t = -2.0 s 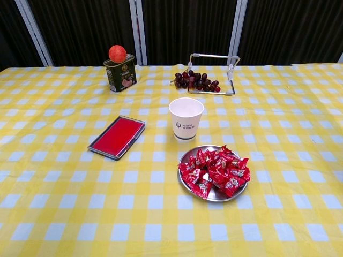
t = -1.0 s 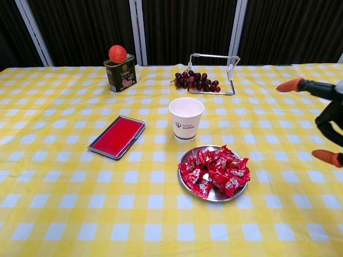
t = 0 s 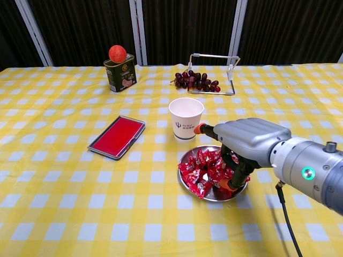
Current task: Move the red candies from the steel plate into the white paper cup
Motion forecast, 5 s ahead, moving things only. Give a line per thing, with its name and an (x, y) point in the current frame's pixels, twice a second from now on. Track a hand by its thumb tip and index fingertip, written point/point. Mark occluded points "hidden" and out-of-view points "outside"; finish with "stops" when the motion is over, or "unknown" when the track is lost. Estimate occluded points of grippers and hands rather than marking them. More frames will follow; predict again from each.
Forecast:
red wrapped candy: (203, 159) (203, 159) (202, 163) (203, 174) (196, 172) (190, 152) (181, 123) (174, 106) (173, 100) (174, 103) (175, 103)
red wrapped candy: (217, 175) (217, 175) (217, 175) (219, 170) (213, 163) (208, 140) (198, 111) (189, 95) (186, 90) (186, 95) (189, 96)
red wrapped candy: (188, 166) (188, 167) (187, 169) (185, 170) (182, 170) (186, 174) (188, 177) stops
red wrapped candy: (192, 177) (192, 177) (192, 179) (198, 181) (200, 178) stops
red wrapped candy: (211, 160) (209, 160) (206, 163) (199, 168) (198, 167) (198, 165) stops
red wrapped candy: (202, 188) (200, 188) (201, 188) (206, 194) (210, 192) (213, 191) stops
red wrapped candy: (221, 165) (220, 166) (221, 168) hidden (225, 173) stops
robot hand: (219, 183)/(194, 132) (217, 186)/(197, 145) (217, 188)/(199, 152) (215, 183)/(209, 167) (207, 175)/(204, 166) (199, 152)/(199, 145) (189, 122)/(190, 116) (181, 106)/(182, 100) (180, 102)/(180, 95) (180, 106)/(181, 99) (182, 107)/(183, 100)

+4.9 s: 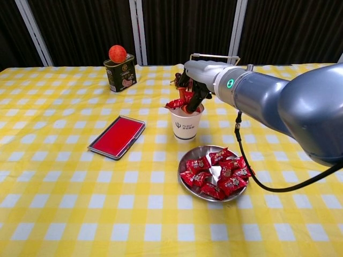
red wrapped candy: (189, 97) (189, 95) (191, 96) (189, 95) (189, 94) (185, 94) (182, 93) (181, 101) (181, 110) stops
robot hand: (182, 108)/(183, 101) (183, 104)/(181, 97) (186, 107)/(183, 99) (184, 104)/(178, 92) (185, 103)/(178, 89) (181, 102)/(172, 79) (179, 101)/(168, 70) (178, 101)/(167, 65) (190, 123)/(172, 82) (222, 167)/(198, 125) (231, 180)/(210, 141)

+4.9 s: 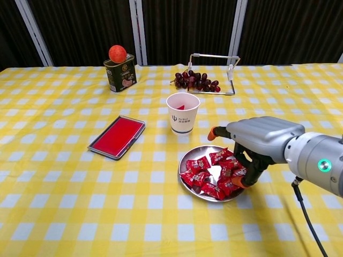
red wrapped candy: (220, 156) (220, 156) (217, 157) (218, 158) (211, 154) (204, 143) (189, 106) (179, 92) (175, 90) (175, 103) (180, 110)
red wrapped candy: (231, 164) (231, 164) (230, 160) (229, 163) (223, 160) (217, 149) (201, 112) (189, 98) (184, 98) (186, 105) (188, 105)
red wrapped candy: (188, 177) (188, 177) (188, 177) (188, 177) (189, 182) (190, 185) stops
red wrapped candy: (225, 173) (225, 173) (223, 170) (223, 171) (219, 176) (219, 183) (219, 180) stops
red wrapped candy: (230, 185) (229, 185) (229, 180) (228, 179) (233, 184) (237, 187) stops
robot hand: (232, 180)/(210, 140) (230, 179)/(211, 146) (232, 175)/(220, 153) (230, 172)/(223, 160) (224, 165)/(218, 156) (217, 151)/(212, 145) (201, 114)/(197, 107) (189, 98)/(186, 94) (184, 98)/(181, 94) (186, 102)/(181, 99) (185, 96)/(176, 84)

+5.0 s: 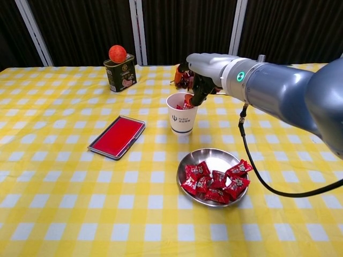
red wrapped candy: (190, 185) (190, 185) (190, 185) (190, 185) (189, 187) (185, 184) (197, 163) (203, 137) (186, 96) (172, 94) (178, 100)
red wrapped candy: (203, 184) (203, 184) (203, 184) (203, 184) (202, 186) (199, 186) (199, 175) (214, 169) (213, 167) stops
red wrapped candy: (197, 170) (197, 170) (197, 170) (197, 170) (205, 179) (206, 182) (222, 185) (233, 187) stops
robot hand: (185, 96)/(176, 84) (199, 142)/(183, 122) (209, 181)/(189, 155) (207, 187)/(190, 163) (207, 191)/(198, 176) (203, 188)/(198, 178) (207, 160)/(203, 158) (206, 128)/(203, 131) (190, 88)/(187, 90) (175, 86)/(173, 89) (182, 92)/(180, 95)

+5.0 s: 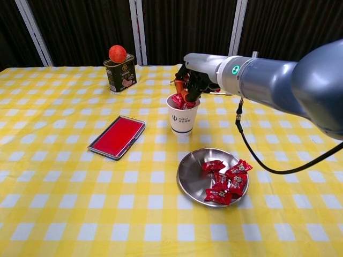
round steel plate: (213, 178) (213, 178) (213, 178) (213, 178) (213, 178) (213, 178) (212, 180) (212, 182) (218, 190) (222, 194) (222, 193)
red wrapped candy: (213, 167) (213, 167) (213, 167) (213, 167) (213, 167) (213, 167) (210, 170) (206, 172) (206, 175) (205, 175) (211, 179)
red wrapped candy: (235, 188) (235, 188) (235, 188) (235, 188) (235, 188) (235, 185) (231, 187) (228, 188) hidden hidden hidden
red wrapped candy: (218, 197) (218, 197) (218, 197) (218, 197) (218, 197) (218, 197) (215, 200) (211, 202) (213, 202) stops
red wrapped candy: (220, 182) (220, 182) (220, 182) (220, 182) (220, 182) (220, 182) (217, 184) (214, 187) (219, 185) (221, 176) (222, 155)
red wrapped candy: (238, 181) (238, 181) (238, 181) (238, 181) (238, 181) (236, 179) (231, 181) (229, 182) hidden hidden hidden
red wrapped candy: (239, 169) (239, 169) (239, 169) (239, 169) (237, 170) (237, 170) (233, 171) (231, 172) hidden (230, 172) (229, 173)
robot hand: (182, 92)/(180, 95) (184, 95)/(178, 88) (180, 96)/(171, 83) (223, 155)/(207, 128) (232, 182)/(214, 150) (232, 190)/(217, 159) (228, 196)/(213, 166) (222, 198)/(207, 167) (220, 194)/(213, 174) (218, 185)/(217, 176) (218, 166)/(217, 159)

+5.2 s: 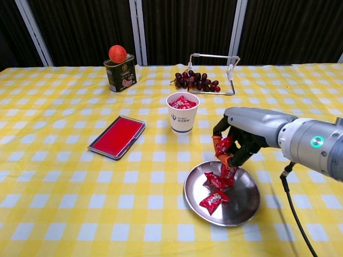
red wrapped candy: (223, 146) (219, 126) (197, 92) (187, 85) (185, 91) (177, 96) (173, 100) stops
robot hand: (218, 156)/(218, 150) (212, 136)/(212, 131) (192, 102)/(192, 96) (183, 96)/(182, 91) (181, 100)/(181, 94) (178, 96)/(172, 87) (182, 92)/(175, 82) (191, 104)/(180, 88) (221, 173)/(205, 149) (218, 192)/(204, 171) (217, 195)/(207, 177)

